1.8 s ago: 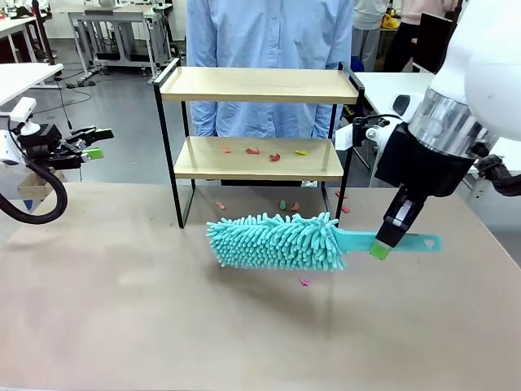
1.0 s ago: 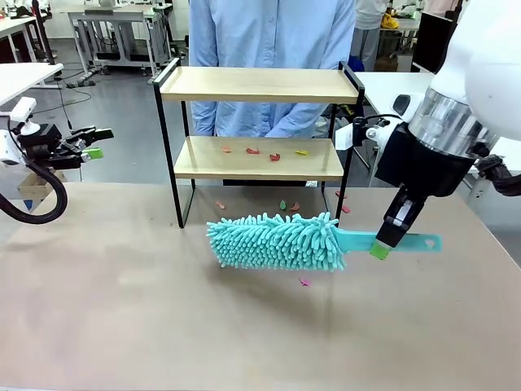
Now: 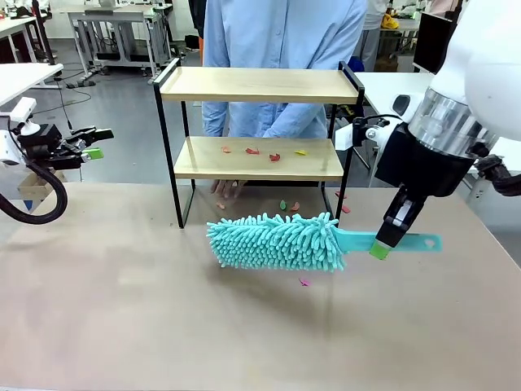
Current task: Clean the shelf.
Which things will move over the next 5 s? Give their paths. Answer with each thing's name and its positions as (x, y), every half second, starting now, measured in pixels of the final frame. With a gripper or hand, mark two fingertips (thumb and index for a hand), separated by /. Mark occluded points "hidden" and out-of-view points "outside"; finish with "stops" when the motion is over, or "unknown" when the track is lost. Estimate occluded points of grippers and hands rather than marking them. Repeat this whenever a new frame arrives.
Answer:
turquoise microfiber duster: (313, 242) (313, 242) (313, 242) (310, 240) (293, 235) (263, 228) (233, 222) (221, 220) (210, 219) (200, 218) (200, 223)
robot's right gripper: (377, 253)/(375, 256) (377, 253)/(375, 256) (377, 253)/(375, 256) (377, 253)/(375, 257) (340, 253)/(336, 256) (264, 247)/(257, 248) (258, 245)/(251, 246) (241, 248)/(235, 248) (211, 237)/(204, 236) (195, 236)/(189, 236) (193, 249)/(187, 249)

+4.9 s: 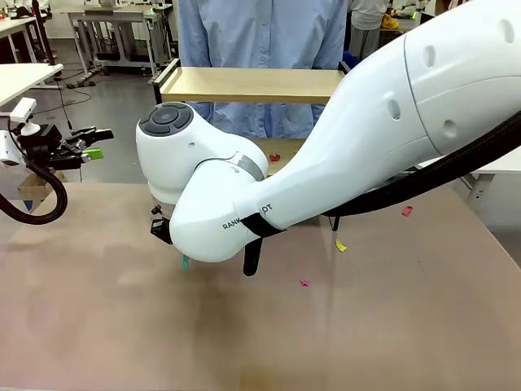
turquoise microfiber duster: (199, 223) (204, 223) (260, 237) (328, 243) (335, 239) (321, 229) (308, 219) (317, 246) (340, 278) (355, 282) (354, 283)
robot's right gripper: (192, 250)/(187, 249) (195, 248)/(189, 248) (255, 272)/(250, 271) (331, 285)/(325, 283) (340, 278)/(334, 276) (337, 265)/(331, 264) (329, 244)/(323, 244) (368, 271)/(363, 273) (421, 297)/(418, 302) (432, 302)/(429, 307) (431, 302)/(429, 307)

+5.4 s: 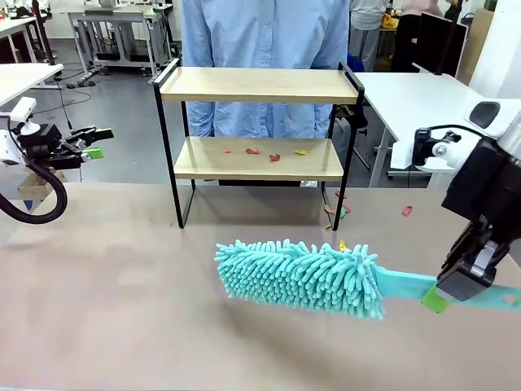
turquoise microfiber duster: (354, 283) (354, 283) (354, 283) (354, 283) (354, 283) (354, 283) (354, 283) (354, 283) (350, 279) (332, 260) (305, 230)
human hand: outside (263, 134)/(269, 140) (261, 139)/(267, 146) stops
robot's right gripper: (431, 302)/(429, 307) (431, 302)/(429, 307) (431, 302)/(429, 307) (431, 302)/(429, 307) (431, 302)/(429, 307) (431, 302)/(429, 307) (431, 302)/(429, 307) (431, 302)/(429, 307) (431, 302)/(429, 307) (431, 302)/(429, 307) (368, 259)/(363, 262)

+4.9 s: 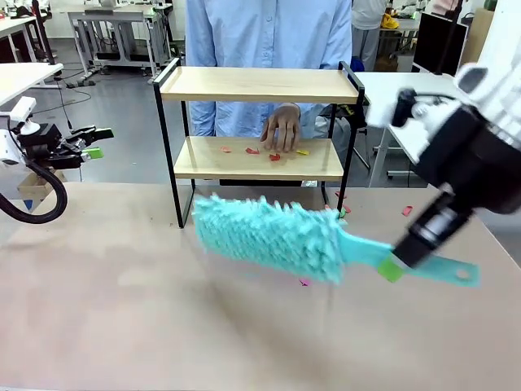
turquoise microfiber duster: (317, 244) (262, 182) (237, 160) (224, 158) (197, 147) (202, 145) (204, 159) (204, 155) (244, 155) (282, 157) (319, 158)
robot's right gripper: (389, 273)/(385, 276) (287, 210)/(279, 209) (260, 199)/(252, 198) (254, 200)/(246, 199) (204, 177)/(197, 176) (200, 170)/(194, 169) (199, 190)/(193, 188) (200, 185)/(194, 183) (235, 186)/(229, 185) (321, 201)/(315, 200) (355, 193)/(349, 192)

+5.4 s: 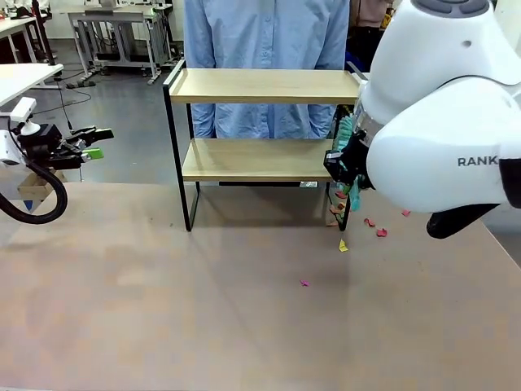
turquoise microfiber duster: (349, 160) (327, 181) (306, 202) (330, 247) (358, 289) (355, 288) (350, 254) (346, 219) (317, 193) (300, 196) (302, 195)
robot's left gripper: (103, 154)/(113, 134) (103, 154)/(113, 134) (103, 154)/(113, 134) (103, 154)/(113, 134) (103, 154)/(113, 134) (103, 154)/(113, 134) (103, 154)/(113, 134) (125, 175)/(135, 157) (148, 210)/(155, 188) (151, 218)/(155, 195) (160, 219)/(165, 196)
robot's right gripper: (353, 195)/(346, 194) (326, 174)/(320, 173) (350, 216)/(346, 217) (398, 290)/(395, 293) (426, 304)/(423, 309) (423, 309)/(421, 313) (423, 309)/(421, 313) (416, 236)/(415, 240) (389, 206)/(390, 211) (369, 204)/(370, 208) (374, 201)/(375, 205)

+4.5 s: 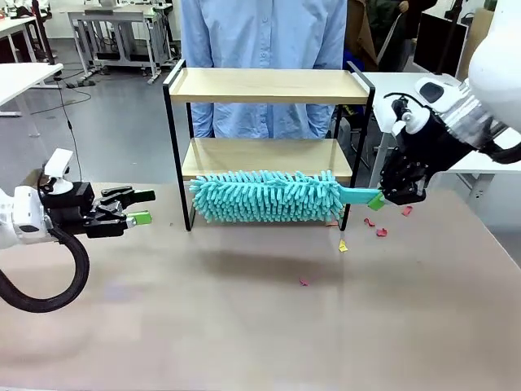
robot's left gripper: (151, 218)/(155, 195) (160, 219)/(165, 196) (182, 221)/(190, 195) (201, 215)/(206, 190) (218, 210)/(222, 186) (229, 206)/(232, 188) (234, 205)/(236, 194) (234, 203)/(235, 199) stops
robot's right gripper: (369, 204)/(370, 208) (374, 201)/(375, 205) (374, 201)/(374, 205) (373, 201)/(373, 205) (373, 201)/(373, 205) (373, 202)/(373, 206) (373, 202)/(374, 206) (373, 202)/(374, 207) (376, 190)/(378, 209) (436, 125)/(437, 144) (511, 122)/(508, 138)

